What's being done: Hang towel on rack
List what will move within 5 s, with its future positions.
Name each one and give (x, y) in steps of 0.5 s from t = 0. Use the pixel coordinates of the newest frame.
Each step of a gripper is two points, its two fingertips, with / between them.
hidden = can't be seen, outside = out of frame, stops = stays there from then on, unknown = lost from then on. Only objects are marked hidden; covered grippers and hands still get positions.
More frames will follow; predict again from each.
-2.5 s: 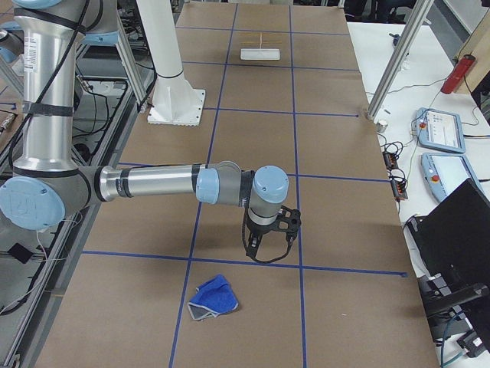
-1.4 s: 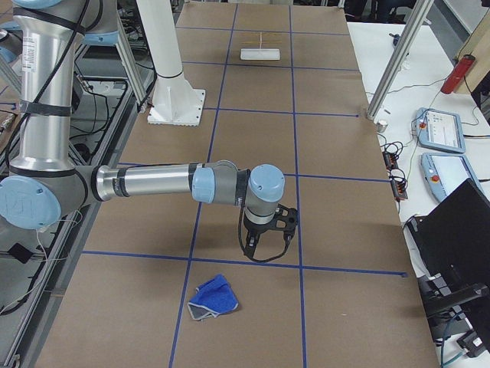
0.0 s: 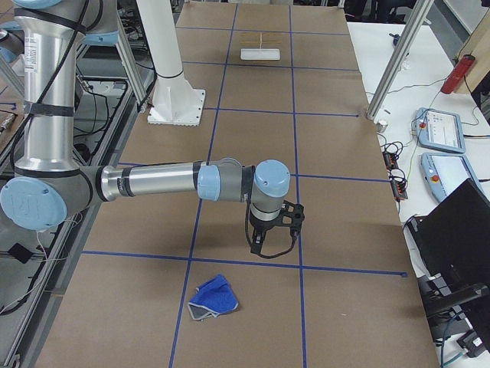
blue and grey towel: (214, 298) (214, 298) (214, 298) (214, 298) (214, 298) (217, 298) (223, 297) (238, 275) (269, 215) (298, 157) (288, 129)
left gripper: (255, 254)/(258, 248) (252, 269)/(255, 262) (246, 284)/(249, 277) (240, 300)/(242, 293) (233, 316)/(235, 309) (235, 317)/(237, 311) (241, 310)/(243, 305) (256, 283)/(258, 280) (286, 222)/(289, 219) (314, 163)/(316, 160) (296, 127)/(298, 125)

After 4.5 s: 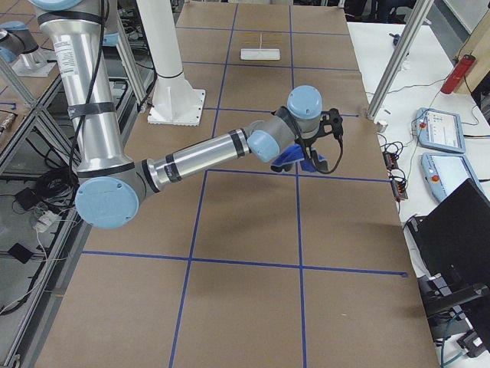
blue and grey towel: (299, 159) (289, 131) (279, 104) (272, 92) (266, 90) (266, 90) (266, 90) (272, 79) (279, 67) (284, 55) (272, 45)
left gripper: (315, 165)/(317, 162) (297, 130)/(299, 127) (279, 94)/(281, 93) (268, 81)/(270, 79) (262, 77)/(265, 76) (262, 77)/(264, 76) (261, 77)/(263, 76) (266, 95)/(269, 92) (271, 114)/(275, 109) (277, 132)/(281, 126) (283, 153)/(287, 148)
right gripper: outside outside (291, 58)/(299, 62) (290, 67)/(298, 71) (288, 78)/(296, 81) (285, 82)/(291, 85) (283, 86)/(286, 89) (286, 70)/(289, 73) (290, 54)/(292, 56) (292, 38)/(295, 39) (280, 25)/(282, 27)

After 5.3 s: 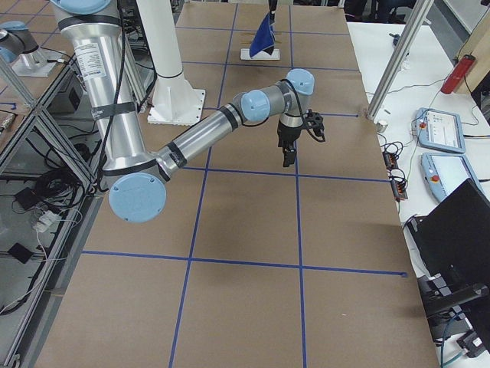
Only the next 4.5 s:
left gripper: (286, 167)/(292, 163) (287, 166)/(292, 162) (287, 167)/(292, 163) (287, 168)/(292, 164) (286, 178)/(292, 175) (286, 217)/(291, 213) (286, 256)/(290, 252) (283, 269)/(286, 264) (280, 277)/(283, 272) (282, 274)/(284, 269)

